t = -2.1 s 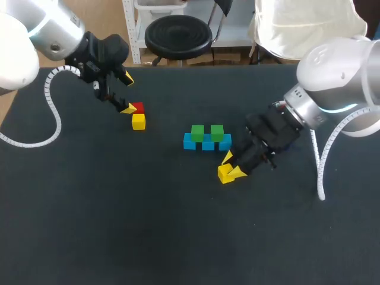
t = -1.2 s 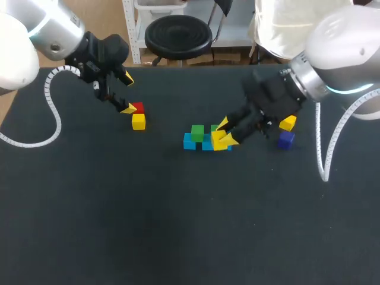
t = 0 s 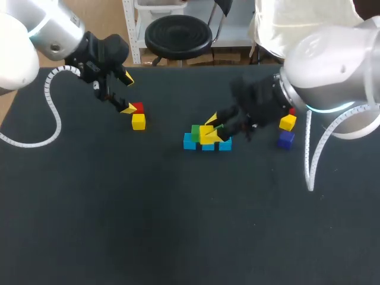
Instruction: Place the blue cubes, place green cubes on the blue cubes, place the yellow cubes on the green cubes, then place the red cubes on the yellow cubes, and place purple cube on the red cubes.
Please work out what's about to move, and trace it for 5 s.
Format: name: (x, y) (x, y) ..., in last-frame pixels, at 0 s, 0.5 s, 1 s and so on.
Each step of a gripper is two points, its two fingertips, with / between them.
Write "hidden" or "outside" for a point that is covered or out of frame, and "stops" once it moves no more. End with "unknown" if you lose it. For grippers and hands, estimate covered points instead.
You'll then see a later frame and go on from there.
yellow cube: (207, 135) (211, 125) (210, 127) (208, 127) (208, 125) stops
robot's right gripper: (208, 137)/(208, 127) (212, 127)/(212, 117) (212, 128)/(212, 119) (209, 129)/(210, 120) (209, 126)/(209, 117) stops

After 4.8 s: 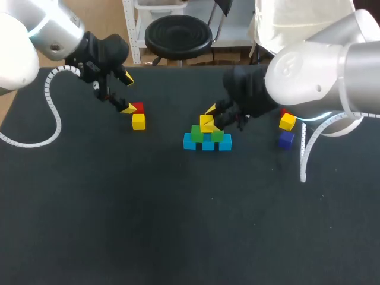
robot's right gripper: (207, 126)/(208, 117) (208, 125)/(209, 116) (207, 124)/(208, 114) (207, 124)/(207, 115) (206, 123)/(207, 114) (207, 126)/(208, 116) (209, 127)/(210, 117) (208, 126)/(209, 116) (208, 125)/(208, 116) (207, 131)/(209, 107) (222, 132)/(223, 105)

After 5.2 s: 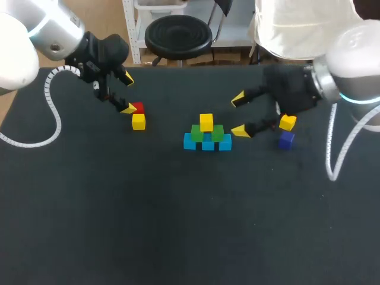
robot's right gripper: (233, 131)/(234, 105) (242, 131)/(242, 105) (252, 135)/(255, 109) (280, 125)/(283, 98) (288, 123)/(291, 97) (306, 122)/(308, 97) (297, 124)/(302, 101) (296, 129)/(302, 107) (290, 129)/(296, 109) (288, 125)/(292, 112) (288, 127)/(290, 114)

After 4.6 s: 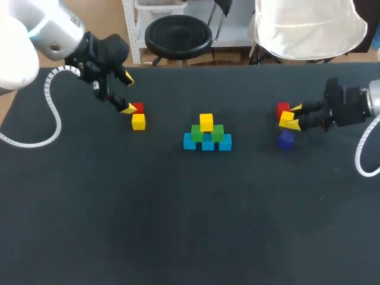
yellow cube: (286, 119) (287, 119) (287, 119) (288, 108) (278, 101) (274, 102) (256, 107) (237, 111) (233, 114) (229, 118) (226, 123)
robot's right gripper: (288, 125)/(291, 114) (287, 126)/(290, 114) (288, 123)/(289, 116) (290, 111)/(290, 103) (278, 104)/(277, 96) (275, 106)/(274, 98) (244, 113)/(243, 105) (239, 114)/(238, 106) (237, 114)/(236, 105) (232, 123)/(232, 115) (228, 128)/(227, 119)

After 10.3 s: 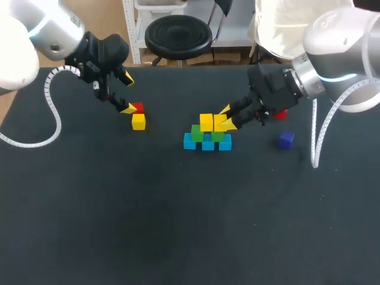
robot's right gripper: (222, 126)/(221, 119) (221, 126)/(220, 118) (224, 132)/(222, 109) (237, 128)/(235, 104) (244, 128)/(243, 112) (239, 124)/(238, 124) (232, 124)/(232, 124) (229, 124)/(229, 124) (228, 123)/(228, 123) (231, 120)/(231, 120) (230, 119)/(230, 119)

